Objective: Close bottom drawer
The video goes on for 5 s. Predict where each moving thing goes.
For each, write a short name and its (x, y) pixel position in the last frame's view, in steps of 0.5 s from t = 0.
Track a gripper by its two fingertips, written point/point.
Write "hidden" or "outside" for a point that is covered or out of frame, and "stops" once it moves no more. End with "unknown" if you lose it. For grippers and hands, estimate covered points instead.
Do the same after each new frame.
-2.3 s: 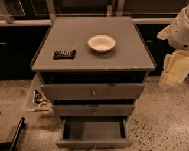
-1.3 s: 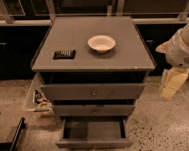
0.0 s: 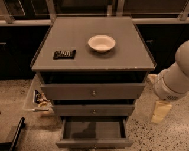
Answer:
robot gripper: (148, 76)/(154, 123) (139, 85)/(143, 127) (130, 94)/(132, 132) (130, 99)/(129, 135) (129, 104)/(126, 138) (125, 110)/(122, 144) (123, 113)/(120, 146) (122, 114)/(120, 147) (120, 118)/(120, 144) (118, 127)/(118, 137) (117, 131)/(117, 135)

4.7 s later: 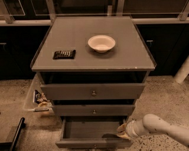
grey bottom drawer: (94, 132) (94, 132) (94, 132) (94, 132) (94, 132) (94, 132) (94, 132) (94, 132) (94, 129) (94, 125) (94, 124)
robot gripper: (117, 130)/(117, 135) (117, 132)/(117, 135) (116, 136)/(117, 138) (114, 143)/(115, 145) (113, 145)/(113, 147) (112, 146)/(112, 148) (112, 146)/(112, 148) (111, 145)/(113, 150) (111, 139)/(113, 150) (110, 133)/(110, 149) (109, 132)/(108, 139)

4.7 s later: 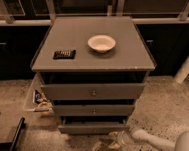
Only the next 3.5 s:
robot gripper: (109, 134)/(108, 147) (109, 131)/(108, 135) (109, 128)/(109, 130) (109, 127)/(110, 129) (110, 126)/(110, 133) (111, 124)/(111, 139) (115, 125)/(115, 146) (117, 125)/(118, 150)

